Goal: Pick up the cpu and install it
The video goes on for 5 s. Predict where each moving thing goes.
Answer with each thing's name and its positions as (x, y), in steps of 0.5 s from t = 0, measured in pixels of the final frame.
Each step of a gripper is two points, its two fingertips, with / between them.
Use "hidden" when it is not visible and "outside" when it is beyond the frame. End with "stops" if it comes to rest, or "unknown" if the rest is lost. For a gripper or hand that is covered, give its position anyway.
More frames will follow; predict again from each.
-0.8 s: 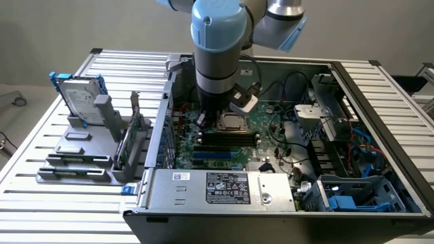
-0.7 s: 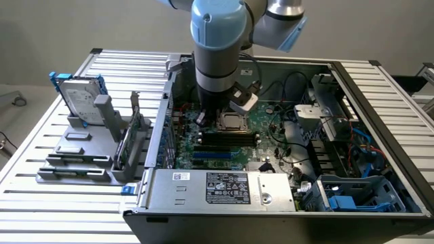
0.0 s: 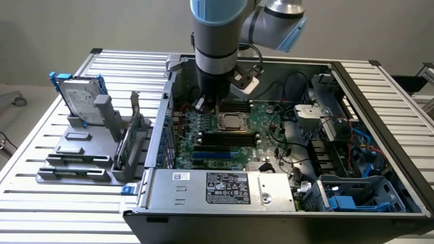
gripper: (214, 112)/(214, 112) (213, 107)/(213, 106) (212, 105)/(212, 105) (211, 105)/(211, 105) (210, 103)/(210, 103) (209, 103)/(209, 103) (210, 105)/(210, 104) (210, 106)/(210, 106) (210, 107)/(211, 107) stops

